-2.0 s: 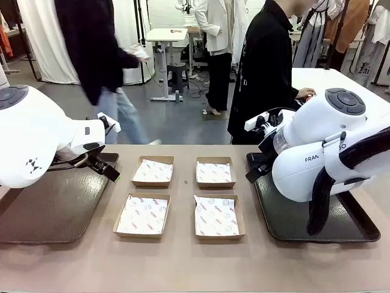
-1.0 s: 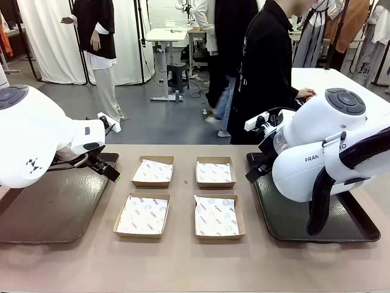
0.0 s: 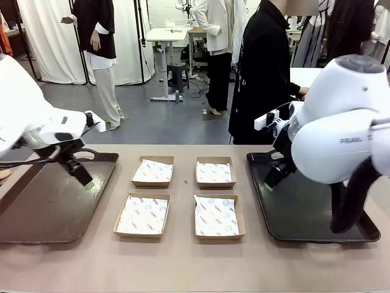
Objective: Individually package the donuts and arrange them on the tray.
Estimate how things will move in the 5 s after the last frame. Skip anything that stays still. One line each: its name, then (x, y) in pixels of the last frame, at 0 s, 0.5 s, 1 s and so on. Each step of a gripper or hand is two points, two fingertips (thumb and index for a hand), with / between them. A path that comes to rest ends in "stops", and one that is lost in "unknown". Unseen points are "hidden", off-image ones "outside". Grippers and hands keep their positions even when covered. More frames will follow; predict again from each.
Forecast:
dark donut with white drizzle: hidden (326, 92) (322, 94) (314, 95) (282, 95) (245, 95) (223, 102) (214, 112) (210, 118) (205, 119) (201, 121)
yellow frosted donut: hidden hidden hidden (299, 100) (263, 98) (219, 95) (193, 100) (181, 109) (174, 115) (169, 118) (164, 121)
red glazed donut: hidden (305, 92) (302, 91) (293, 90) (264, 89) (236, 88) (220, 93) (216, 101) (211, 105) (205, 106) (199, 108)
chocolate sprinkle donut: hidden (307, 99) (296, 98) (279, 94) (247, 92) (213, 88) (194, 91) (188, 99) (180, 103) (174, 105) (167, 108)
small black serving tray: hidden (317, 100) (308, 101) (297, 100) (265, 99) (229, 97) (208, 102) (200, 112) (193, 117) (188, 119) (182, 121)
hand on the left: outside (314, 106)/(314, 114) (297, 105)/(293, 110) (272, 100)/(270, 105) (235, 96)/(232, 100) (194, 91)/(191, 97) (171, 93)/(168, 97) (163, 99)/(157, 102) (153, 104)/(147, 107) (146, 107)/(140, 110) (139, 110)/(133, 114)
hand on the right: (307, 92)/(313, 92) (303, 86)/(310, 87) (309, 86)/(317, 88) (305, 87)/(314, 89) (278, 87)/(287, 91) (254, 89)/(262, 93) (241, 97)/(249, 103) (238, 107)/(246, 114) (234, 110)/(243, 116) (228, 110)/(238, 116) (222, 111)/(233, 116)
robot's left gripper: (93, 186)/(76, 169) (55, 189)/(42, 172) (60, 192)/(47, 175) (54, 155)/(50, 163) (21, 137)/(28, 163) outside/(3, 170) outside outside stops
robot's right gripper: (289, 171)/(268, 186) (318, 189)/(296, 208) (313, 186)/(290, 202) (315, 162)/(303, 150) (332, 171)/(335, 152) (360, 178)/(370, 158) (369, 179)/(381, 159) stops

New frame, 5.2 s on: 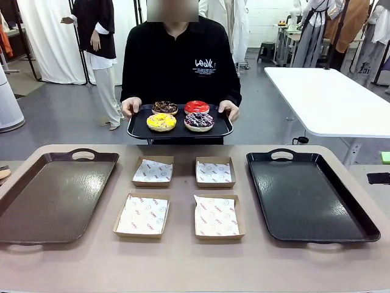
dark donut with white drizzle: (199, 121) (205, 116) (212, 110) (214, 108) stops
yellow frosted donut: (161, 122) (169, 116) (177, 109) (180, 107) stops
red glazed donut: (197, 108) (204, 103) (211, 99) stops
chocolate sprinkle donut: (165, 109) (173, 103) (181, 98) (183, 97) stops
small black serving tray: (180, 121) (188, 116) (195, 110) (198, 108) stops
hand on the left: (136, 112)/(130, 116) (145, 107)/(140, 111) (154, 103)/(149, 107) (158, 103)/(152, 107) stops
hand on the right: (220, 111)/(230, 117) (227, 107)/(236, 112) (233, 103)/(243, 107) (233, 104)/(243, 108) stops
robot's right gripper: (369, 179)/(380, 159) (369, 179)/(380, 159) (366, 178)/(376, 158) (326, 150)/(314, 128) (286, 176)/(259, 165) (277, 197)/(246, 195) (275, 200)/(244, 200) (275, 200)/(244, 199) (275, 200)/(244, 199) (269, 199)/(237, 196) (257, 201)/(225, 198)

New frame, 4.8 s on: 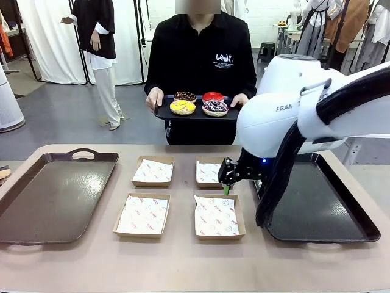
paper-lined cardboard box: (219, 217) (219, 217) (219, 217) (219, 217) (218, 217) (215, 216) (214, 196) (214, 154) (212, 131) (212, 127) (211, 125)
dark donut with white drizzle: (215, 108) (215, 108) (215, 108) (215, 109) (214, 109) (214, 109) (214, 108) (213, 108) (211, 109) (210, 109) (204, 102)
hand on the right: (232, 106)/(243, 109) (232, 106)/(242, 110) (232, 106)/(242, 110) (232, 107)/(242, 110) (232, 107)/(243, 110) (231, 107)/(242, 110) (231, 107)/(241, 110) outside outside (204, 106)/(199, 111) (198, 100)/(190, 101)
robot's right gripper: (259, 198)/(227, 194) (258, 209)/(226, 208) (255, 215)/(224, 214) (240, 219)/(233, 219) (238, 219)/(236, 218) (237, 217)/(237, 217) (236, 194)/(236, 194) (238, 145)/(237, 145) (233, 124)/(233, 124) stops

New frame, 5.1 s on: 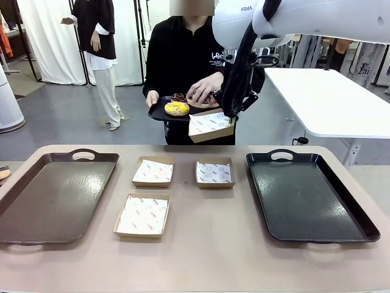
paper-lined cardboard box: (211, 125) (211, 126) (211, 127) (211, 127) (211, 127) (240, 142) (269, 157) (292, 169) stops
dark donut with white drizzle: (202, 100) (203, 112) (208, 122) (208, 124) (208, 125) (236, 141) (264, 157) (286, 171) stops
yellow frosted donut: (177, 109) (176, 108) (172, 109) (168, 110) (164, 112) (165, 111) (167, 111) (169, 111) (173, 110) (174, 109) (176, 108)
red glazed donut: (210, 101) (208, 101) (205, 102) (201, 103) (197, 104) (198, 104) (200, 104) (202, 103) (206, 102) stops
chocolate sprinkle donut: (182, 100) (181, 99) (178, 100) (174, 101) (168, 103) (170, 102) (171, 102) (174, 102) (178, 100) stops
small black serving tray: (194, 110) (193, 109) (190, 110) (186, 112) (181, 114) (182, 113) (184, 113) (186, 113) (190, 112) stops
hand on the left: (154, 103)/(151, 107) (153, 102)/(149, 107) (150, 103)/(146, 107) (146, 104)/(141, 108) (140, 107)/(135, 110) (141, 106)/(137, 110) (143, 106)/(138, 110) (145, 105)/(140, 109) (149, 104)/(146, 109) (150, 103)/(147, 107) (151, 103)/(148, 107)
hand on the right: (196, 98)/(188, 98) (194, 110)/(187, 113) outside outside outside outside outside (226, 106)/(232, 114) (228, 100)/(235, 113) (229, 97)/(236, 112) (229, 97)/(237, 111)
robot's left gripper: outside outside outside outside outside (28, 139)/(18, 163) (76, 163)/(50, 173) (110, 177)/(78, 179) (129, 180)/(98, 182) (135, 191)/(104, 192) (135, 192)/(104, 193)
robot's right gripper: (232, 122)/(231, 122) (232, 122)/(232, 122) (232, 122)/(232, 122) (232, 122)/(232, 122) (232, 122)/(232, 122) (277, 125)/(276, 125) (314, 153)/(313, 153) (310, 164)/(310, 164) stops

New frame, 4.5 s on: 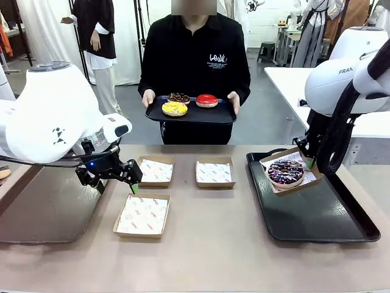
paper-lined cardboard box: (291, 171) (291, 171) (291, 171) (294, 184) (298, 197) (300, 204) (299, 205) (299, 204) (299, 208) stops
dark donut with white drizzle: (285, 173) (285, 173) (285, 173) (289, 186) (293, 199) (294, 205) (293, 206) (293, 205) (294, 209) stops
robot's left gripper: (135, 191)/(104, 192) (135, 192)/(104, 193) (135, 192)/(104, 193) (133, 194)/(101, 197) (135, 200)/(103, 204) (139, 206)/(108, 207) (139, 207)/(109, 207) (139, 208)/(110, 207) (136, 212)/(115, 211) (133, 212)/(119, 211) (126, 212)/(126, 212)
robot's right gripper: (310, 166)/(310, 166) (310, 166)/(310, 166) (310, 166)/(310, 166) (313, 178)/(313, 178) (320, 195)/(320, 195) (321, 200)/(321, 200) (321, 202)/(320, 202) (320, 200)/(320, 200) (336, 200)/(304, 197) (334, 198)/(304, 195) (337, 194)/(305, 189)

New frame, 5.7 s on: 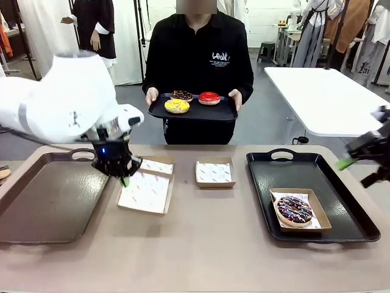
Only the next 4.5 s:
paper-lined cardboard box: (146, 191) (154, 165) (162, 139) (164, 138) stops
yellow frosted donut: (177, 106) (178, 106) (180, 106) (182, 104) (185, 102) (181, 110) (174, 126) (170, 137) stops
red glazed donut: (209, 98) hidden hidden hidden (211, 100) hidden hidden hidden (201, 105) (200, 105)
chocolate sprinkle donut: (182, 96) (183, 96) (183, 96) hidden hidden hidden hidden (176, 100) (173, 102) (171, 103)
small black serving tray: (193, 107) (194, 107) (196, 107) (195, 108) (195, 108) (193, 109) (190, 111) (187, 113) (185, 114) (184, 114)
hand on the right: (230, 95)/(238, 110) (215, 95)/(218, 107) (200, 96)/(199, 103) (192, 96)/(189, 101) (185, 96)/(178, 100) (176, 103)/(169, 110) (166, 114)/(161, 129) (186, 117)/(186, 130) (224, 110)/(230, 114) (221, 110)/(228, 114)
robot's left gripper: (126, 185)/(126, 185) (133, 143)/(132, 143) (142, 133)/(142, 133) (146, 128)/(146, 128) stops
robot's right gripper: (363, 186)/(339, 169) outside outside outside stops

